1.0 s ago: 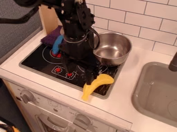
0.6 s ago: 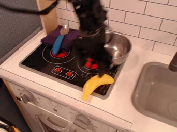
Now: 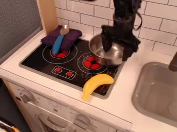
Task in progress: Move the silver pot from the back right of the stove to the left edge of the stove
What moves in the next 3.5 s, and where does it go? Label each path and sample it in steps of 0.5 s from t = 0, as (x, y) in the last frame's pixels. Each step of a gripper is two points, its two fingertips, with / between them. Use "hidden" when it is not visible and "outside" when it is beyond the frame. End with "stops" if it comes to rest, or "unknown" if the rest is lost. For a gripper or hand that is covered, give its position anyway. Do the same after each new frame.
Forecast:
silver pot: (110, 49) (109, 50) (105, 51) (68, 47) (30, 49) (21, 51) (19, 52) (24, 59)
black robot gripper: (106, 52)/(124, 61) (115, 61)/(124, 69) (118, 61)/(121, 65) (83, 58)/(86, 63) (46, 58)/(49, 63) (36, 60)/(39, 65) (33, 61)/(37, 66) (32, 60)/(42, 67)

